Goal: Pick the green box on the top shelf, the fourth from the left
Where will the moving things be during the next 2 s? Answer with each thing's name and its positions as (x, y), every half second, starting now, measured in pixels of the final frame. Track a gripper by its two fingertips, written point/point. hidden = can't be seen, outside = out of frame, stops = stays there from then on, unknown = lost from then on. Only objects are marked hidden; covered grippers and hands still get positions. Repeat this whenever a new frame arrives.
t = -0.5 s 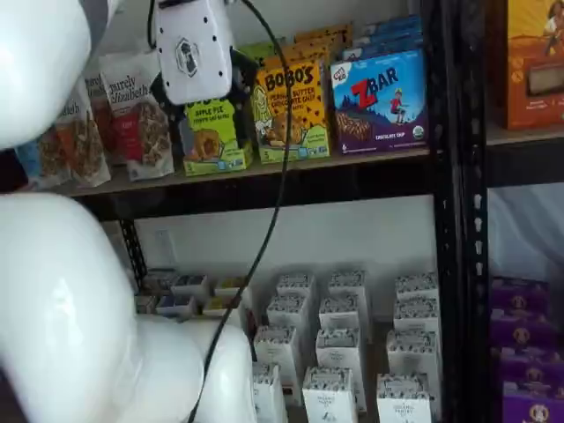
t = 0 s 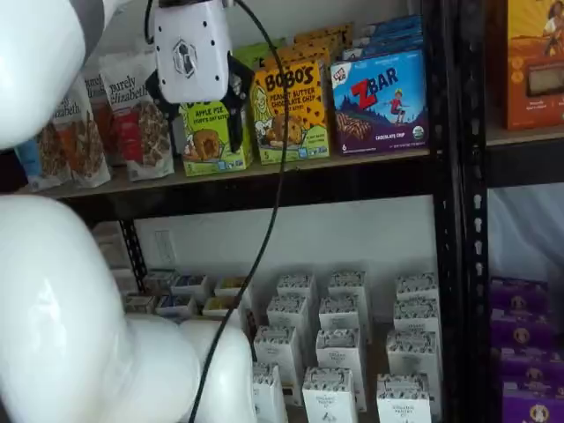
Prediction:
white gripper with black fingers: (175, 160)/(235, 152) (174, 156)/(231, 147) (174, 148)/(227, 138) (176, 136)/(227, 126) (181, 123)/(228, 114)

